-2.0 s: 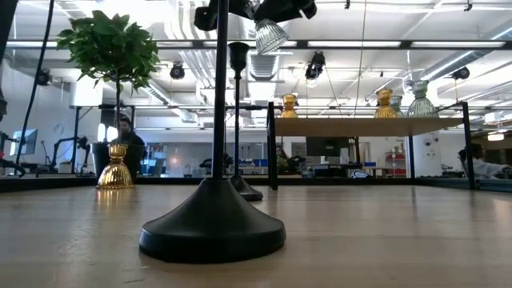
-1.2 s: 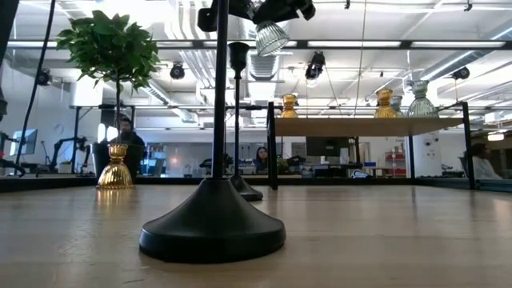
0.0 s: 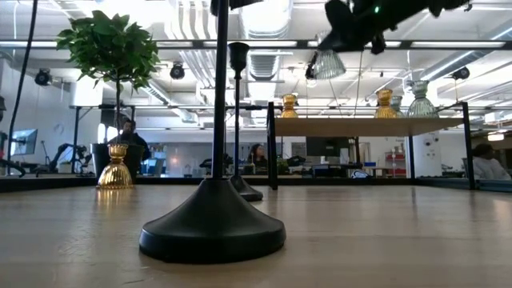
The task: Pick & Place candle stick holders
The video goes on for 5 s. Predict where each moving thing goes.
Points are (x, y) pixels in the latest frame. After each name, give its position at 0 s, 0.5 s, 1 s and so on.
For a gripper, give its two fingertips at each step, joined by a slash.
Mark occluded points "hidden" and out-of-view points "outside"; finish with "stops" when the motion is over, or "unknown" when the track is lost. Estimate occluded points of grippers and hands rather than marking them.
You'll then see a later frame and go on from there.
clear ribbed glass candle holder: (327, 56) (325, 83) (318, 99) (314, 104) stops
robot's left gripper: (260, 1)/outside (249, 1)/outside (248, 2)/outside (248, 2)/outside (248, 3)/outside (248, 3)/outside (248, 3)/outside (248, 3)/outside (248, 10)/(256, 2) (235, 29)/(242, 20) (178, 65)/(187, 59)
robot's right gripper: (320, 50)/(325, 52) (318, 76)/(323, 77) (309, 96)/(314, 97) (308, 103)/(312, 104) (309, 104)/(314, 105) (308, 104)/(313, 105) (308, 104)/(314, 106) (306, 105)/(315, 107) (306, 96)/(319, 99) (327, 77)/(337, 85) (336, 36)/(340, 49)

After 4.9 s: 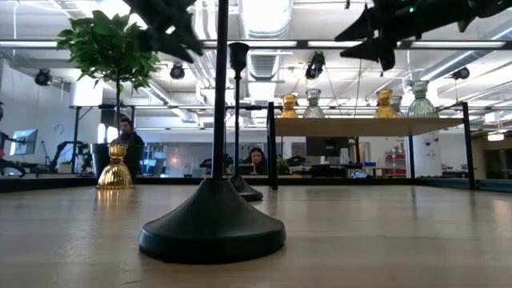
amber ribbed glass candle holder: (116, 167) (116, 167) (116, 167) (116, 167) (116, 167) (118, 167) (119, 167) (119, 167) (119, 167) (117, 167) (127, 152)
robot's left gripper: (191, 60)/(199, 54) (135, 89)/(145, 86) (115, 114)/(124, 115) (119, 123)/(128, 125) (119, 130)/(126, 133) (111, 142)/(119, 145) (116, 143)/(123, 146) (128, 126)/(135, 129) (119, 132)/(125, 135) (117, 143)/(122, 146) (110, 152)/(114, 155)
robot's right gripper: (335, 42)/(340, 54) (333, 39)/(336, 53) (332, 27)/(335, 42) (332, 23)/(335, 38) stops

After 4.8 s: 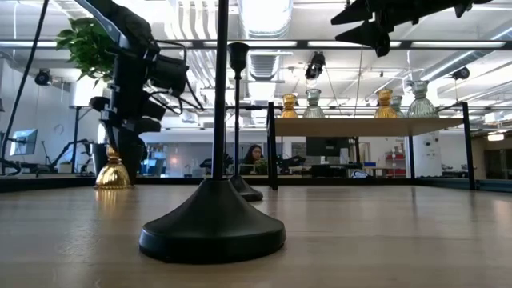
amber ribbed glass candle holder: (114, 167) (147, 130) (181, 93) (218, 55) (260, 23) (291, 11) (299, 8) (302, 10) (308, 16) (306, 28) (304, 52)
robot's left gripper: (114, 151)/(120, 154) (123, 148)/(125, 149) (162, 105)/(163, 104) (205, 32)/(204, 32) (245, 11)/(243, 12) outside outside outside outside outside (257, 2)/outside
robot's right gripper: (332, 24)/(335, 38) (332, 23)/(335, 38) (332, 23)/(335, 38) (333, 9)/(332, 27) outside/(318, 16) outside/(298, 10) outside outside outside (289, 9)/(292, 15) (293, 43)/(298, 47)

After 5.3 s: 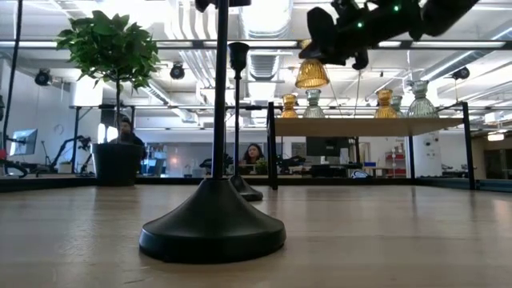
amber ribbed glass candle holder: (311, 66) (310, 76) (302, 85) (298, 94) (296, 100) stops
robot's left gripper: (249, 3)/outside (245, 6)/(252, 1) (245, 10)/(251, 4) (244, 12)/(251, 7) stops
robot's right gripper: (300, 55)/(306, 58) (300, 65)/(306, 67) (293, 78)/(299, 79) (288, 88)/(294, 90) (287, 95)/(293, 97) (287, 97)/(294, 99) (285, 97)/(293, 99) (283, 94)/(296, 98) (293, 83)/(304, 89) (300, 17)/(307, 30) outside

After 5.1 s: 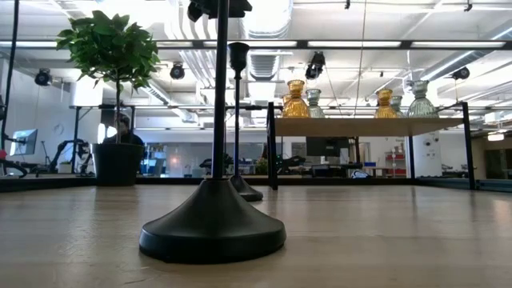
tall black metal candlestick: (216, 128) (216, 128) (216, 128) (216, 128) (216, 128) (216, 128) (216, 128) (216, 128) (225, 126) (268, 106) (312, 41)
robot's left gripper: (242, 15)/(249, 9) (231, 35)/(237, 30) (197, 61)/(197, 52) (180, 91)/(172, 76) (198, 114)/(190, 103) (195, 91)/(168, 77) (209, 66)/(164, 52) (251, 33)/(200, 15) (247, 3)/outside (261, 8)/(258, 7) outside

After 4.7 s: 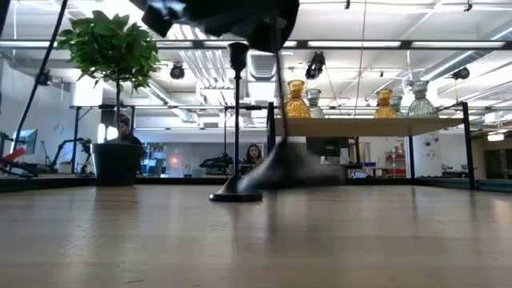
tall black metal candlestick: (283, 86) (331, 11) (334, 8) (331, 10) (330, 11) (329, 11) (338, 13) (353, 16) (348, 40) (340, 69) (338, 82)
robot's left gripper: (281, 5)/(278, 4) outside outside outside outside outside outside outside outside outside outside
robot's right gripper: outside outside outside outside outside outside outside outside (338, 10)/(338, 11) (339, 48)/(339, 48) (334, 66)/(334, 66)

